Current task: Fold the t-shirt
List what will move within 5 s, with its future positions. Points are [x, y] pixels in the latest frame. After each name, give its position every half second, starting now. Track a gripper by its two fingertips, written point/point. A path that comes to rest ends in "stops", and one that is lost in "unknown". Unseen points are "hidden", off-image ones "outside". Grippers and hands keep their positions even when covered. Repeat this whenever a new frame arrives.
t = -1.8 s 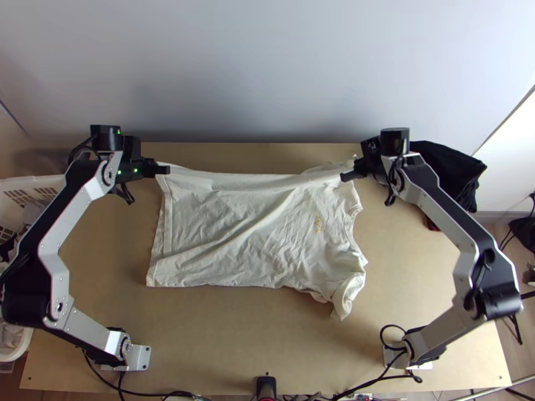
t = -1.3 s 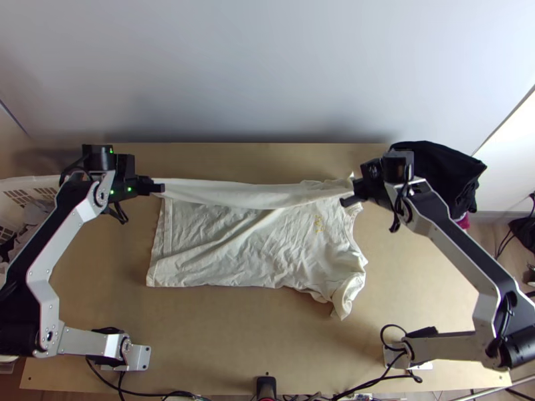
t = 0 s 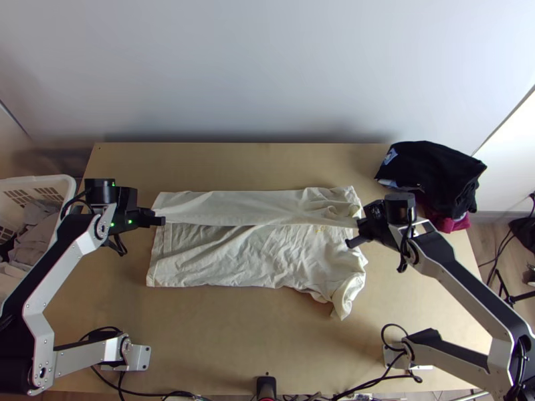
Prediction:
robot's left gripper: [153, 215]/[153, 215] [150, 223]/[150, 223] [148, 235]/[159, 236] [140, 260]/[158, 264] [139, 276]/[156, 282] [147, 279]/[152, 280] [152, 274]/[152, 274] [153, 270]/[153, 270] [151, 268]/[151, 268] [149, 260]/[149, 260] [139, 238]/[139, 238]
robot's right gripper: [358, 221]/[358, 221] [357, 233]/[358, 233] [346, 245]/[367, 233] [355, 239]/[383, 225] [357, 254]/[385, 238] [354, 271]/[380, 252] [355, 303]/[375, 280] [342, 314]/[356, 288] [336, 307]/[342, 296] [338, 278]/[338, 278] [346, 246]/[346, 245]

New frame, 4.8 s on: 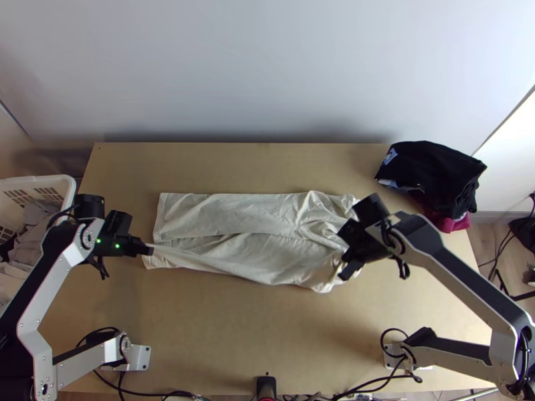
cream t-shirt: [259, 236] [257, 226] [257, 221] [256, 218] [257, 214] stops
robot's left gripper: [143, 247]/[143, 247] [136, 222]/[136, 222] [136, 203]/[136, 203] [139, 194]/[139, 194] [143, 188]/[143, 188] [150, 182]/[150, 182] [155, 185]/[155, 185] [143, 193]/[164, 195] [142, 210]/[166, 211] [149, 213]/[172, 214] [158, 215]/[175, 215]
robot's right gripper: [343, 259]/[343, 258] [348, 230]/[348, 230] [345, 206]/[345, 206] [341, 185]/[342, 185] [342, 177]/[342, 176] [344, 183]/[345, 183] [344, 186]/[345, 186] [333, 183]/[355, 171] [315, 199]/[338, 182] [310, 212]/[332, 194] [310, 223]/[331, 205]

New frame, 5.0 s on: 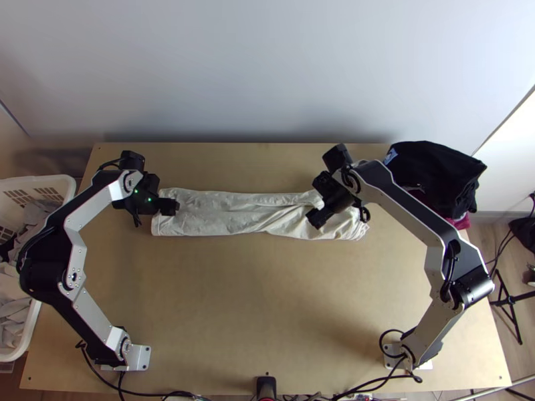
cream t-shirt: [260, 214] [261, 213] [261, 212] [260, 213] [260, 213] [260, 213] [262, 213] [266, 209] [277, 207] [292, 207] [301, 209]
robot's left gripper: [158, 215]/[175, 215] [172, 212]/[172, 212] [173, 201]/[173, 201] [156, 209]/[172, 209] [155, 214]/[172, 214] [167, 218]/[179, 219] [178, 211]/[178, 211] [189, 188]/[189, 188] [213, 176]/[213, 176] [258, 175]/[258, 175] [299, 183]/[300, 184]
robot's right gripper: [310, 223]/[331, 205] [312, 234]/[333, 217] [312, 236]/[333, 220] [312, 235]/[332, 219] [312, 234]/[332, 218] [312, 234]/[332, 218] [312, 234]/[332, 218] [313, 237]/[333, 221] [323, 220]/[346, 204] [351, 205]/[379, 191] [367, 210]/[396, 198]

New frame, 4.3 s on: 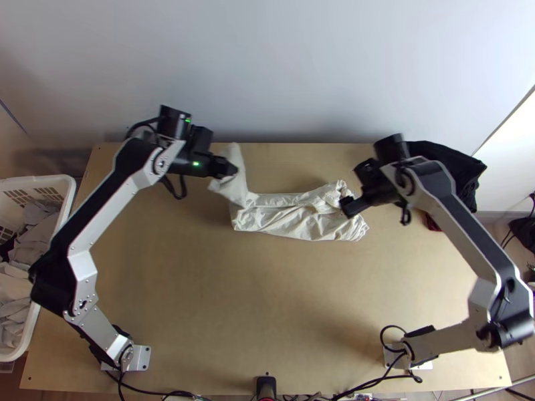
cream t-shirt: [288, 206] [297, 208] [307, 210] [315, 212] stops
robot's left gripper: [238, 171]/[238, 172] [283, 177]/[284, 177] [320, 189]/[321, 189] [343, 201]/[344, 201] [340, 205]/[354, 212] [290, 177]/[310, 188] [252, 185]/[273, 195] [250, 188]/[270, 198] [242, 187]/[263, 197] [237, 187]/[258, 197] [233, 186]/[254, 195]
robot's right gripper: [340, 208]/[366, 193] [361, 208]/[390, 196] [375, 214]/[405, 204] [383, 223]/[414, 214] [384, 234]/[415, 225] [347, 220]/[373, 204] [320, 214]/[341, 198] [351, 223]/[375, 208] [316, 239]/[332, 214] [309, 248]/[322, 221] [313, 235]/[321, 220]

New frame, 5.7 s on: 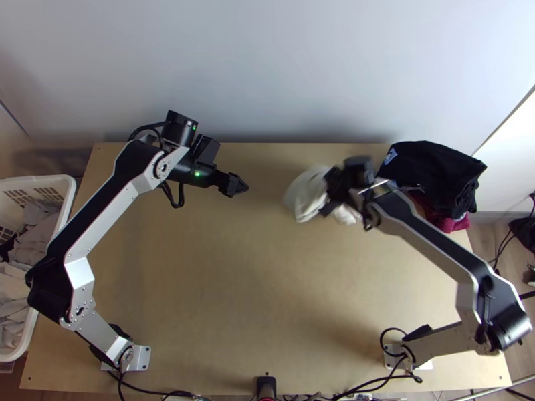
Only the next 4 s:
cream t-shirt: [329, 194] [389, 155] [439, 144] [463, 154] [441, 168] [443, 170] stops
robot's left gripper: [227, 181]/[248, 190] [213, 181]/[235, 190] [195, 189]/[217, 197] [184, 199]/[206, 206] [173, 207]/[196, 214] [159, 203]/[184, 211] [129, 198]/[159, 206] [112, 226]/[145, 232] [113, 249]/[145, 254]
robot's right gripper: [329, 183]/[331, 181] [388, 133]/[391, 132] [493, 110]/[497, 109] [465, 142]/[469, 141] [423, 180]/[447, 176] [451, 155]/[489, 154] [431, 160]/[475, 158] [413, 225]/[455, 224] [402, 240]/[438, 243]

